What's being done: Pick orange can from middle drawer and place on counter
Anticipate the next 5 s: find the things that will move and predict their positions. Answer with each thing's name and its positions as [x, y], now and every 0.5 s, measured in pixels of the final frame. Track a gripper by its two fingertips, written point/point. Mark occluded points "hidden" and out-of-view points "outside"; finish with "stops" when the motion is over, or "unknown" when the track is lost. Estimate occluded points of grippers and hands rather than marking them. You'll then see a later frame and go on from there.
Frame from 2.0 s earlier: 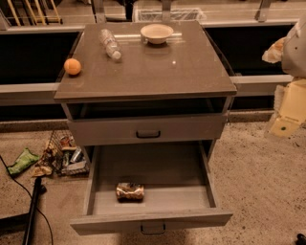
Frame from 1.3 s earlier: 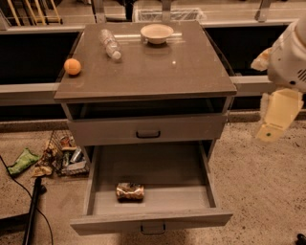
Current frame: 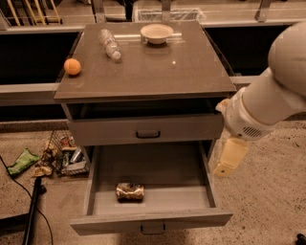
robot gripper with yellow fingers: [219, 175]/[217, 108] [203, 183]/[204, 119] [188, 191]/[192, 130] [173, 193]/[181, 140] [164, 195]/[175, 147] [160, 196]/[170, 151] [158, 198]/[168, 153] [145, 200]/[154, 157] [135, 203]/[144, 161] [130, 205]/[138, 163] [126, 206]/[134, 165]

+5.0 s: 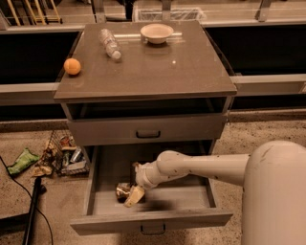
shiny orange can: [130, 191] [130, 191] [130, 191] [131, 190] [137, 189] [143, 186] [149, 183] [156, 167] [159, 159] [163, 149] [169, 135]
robot gripper with yellow fingers: [126, 206]/[134, 165] [128, 204]/[134, 169] [128, 200]/[131, 179] [130, 198]/[132, 181] [137, 198]/[138, 179] [143, 196]/[144, 176] [149, 193]/[150, 172] [158, 178]/[157, 156] [164, 169]/[159, 146] [169, 160]/[162, 135] [174, 146]/[167, 121]

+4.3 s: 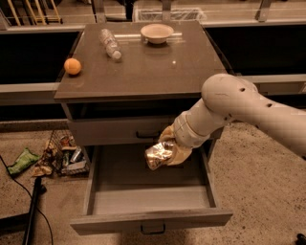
shiny orange can: [161, 154] [167, 140] [173, 125] [176, 113] [175, 96] [174, 73] [169, 59] [166, 55] [164, 55] [165, 56] [167, 56]
robot gripper with yellow fingers: [167, 164]/[160, 140] [173, 150]/[165, 126] [178, 137]/[171, 111] [180, 125]/[175, 99] [178, 107]/[173, 82] [177, 86]/[174, 60] [171, 72]/[171, 47] [166, 66]/[169, 44] [163, 65]/[167, 44] [163, 66]/[168, 46] [165, 72]/[174, 39]

